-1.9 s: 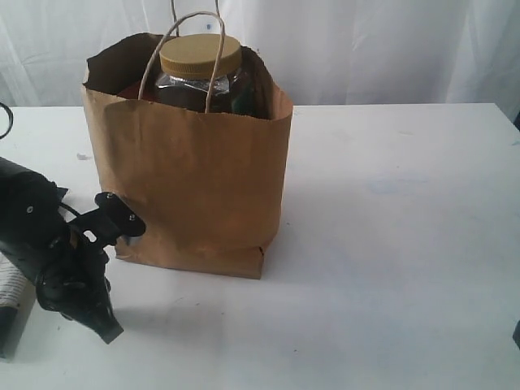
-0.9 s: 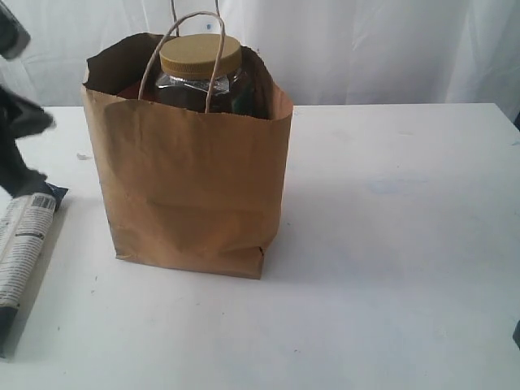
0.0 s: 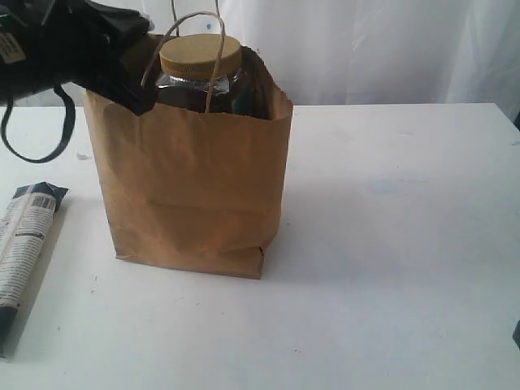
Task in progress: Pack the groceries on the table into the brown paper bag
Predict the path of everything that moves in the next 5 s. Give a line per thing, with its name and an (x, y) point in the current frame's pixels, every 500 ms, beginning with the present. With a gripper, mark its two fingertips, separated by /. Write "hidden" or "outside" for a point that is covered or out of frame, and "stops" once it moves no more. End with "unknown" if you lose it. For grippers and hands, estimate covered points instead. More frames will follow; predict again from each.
small white item: (146, 24) (136, 44) (130, 55) hidden hidden hidden hidden hidden hidden hidden hidden

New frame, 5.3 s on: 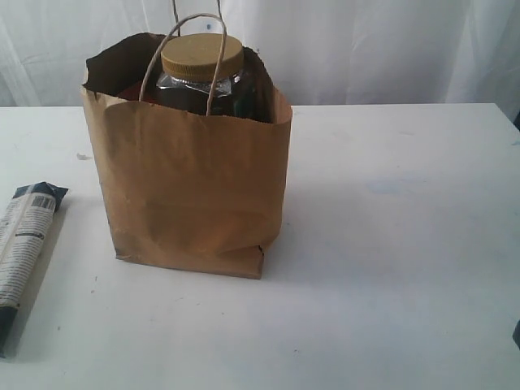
blue and white spaghetti packet: (19, 262) (19, 262) (19, 262) (19, 262) (19, 262) (19, 262) (19, 262) (16, 243) (7, 193) (6, 129) (16, 55)
robot's left gripper: outside outside/(30, 161) outside/(32, 152) outside/(38, 177) outside/(46, 136) outside/(59, 164) (3, 177)/(71, 181) (19, 181)/(51, 185) outside outside outside

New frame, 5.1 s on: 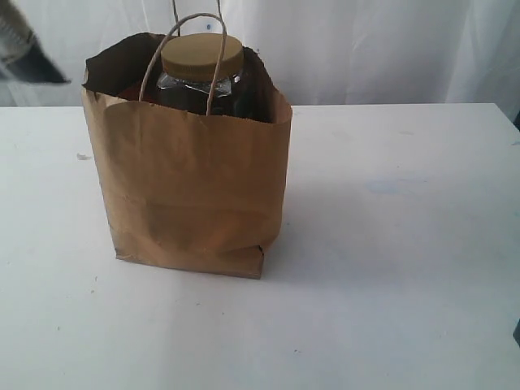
blue and white spaghetti packet: (18, 45) (112, 2) (135, 13) (148, 15) (185, 22) (208, 31) (215, 35) (221, 39) (214, 39) (186, 39) (140, 45)

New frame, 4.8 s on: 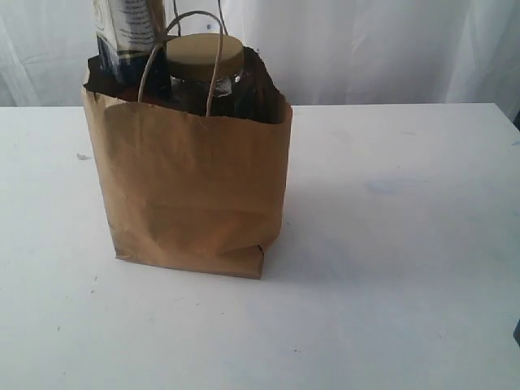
blue and white spaghetti packet: (132, 39) (158, 57) (186, 76) (201, 94) (228, 129) (231, 130) stops

